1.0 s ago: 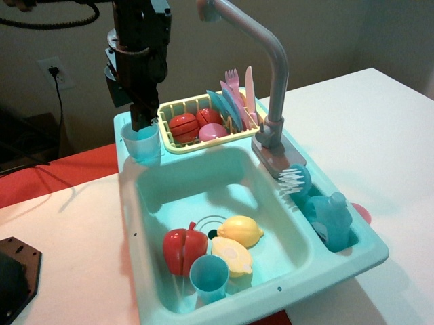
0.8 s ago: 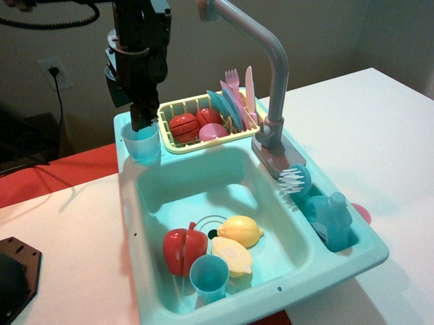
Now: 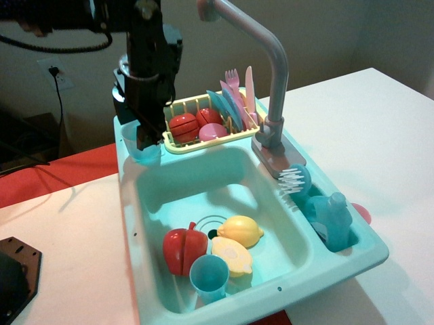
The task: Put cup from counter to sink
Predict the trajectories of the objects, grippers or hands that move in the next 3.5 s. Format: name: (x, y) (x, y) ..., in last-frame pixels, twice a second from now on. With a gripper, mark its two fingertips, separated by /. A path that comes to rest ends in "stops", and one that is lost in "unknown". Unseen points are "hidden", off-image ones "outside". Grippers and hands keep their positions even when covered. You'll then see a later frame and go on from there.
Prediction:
translucent blue cup: (142, 142) (137, 142) (130, 142) (135, 144) (169, 154) (186, 180) (179, 190) (174, 195)
black robot gripper: (140, 150)/(154, 144) (135, 158)/(149, 151) (132, 161)/(144, 154) (139, 160)/(150, 154) (175, 173)/(186, 167) (194, 201)/(203, 195) (185, 209)/(195, 203) (174, 194)/(184, 207)

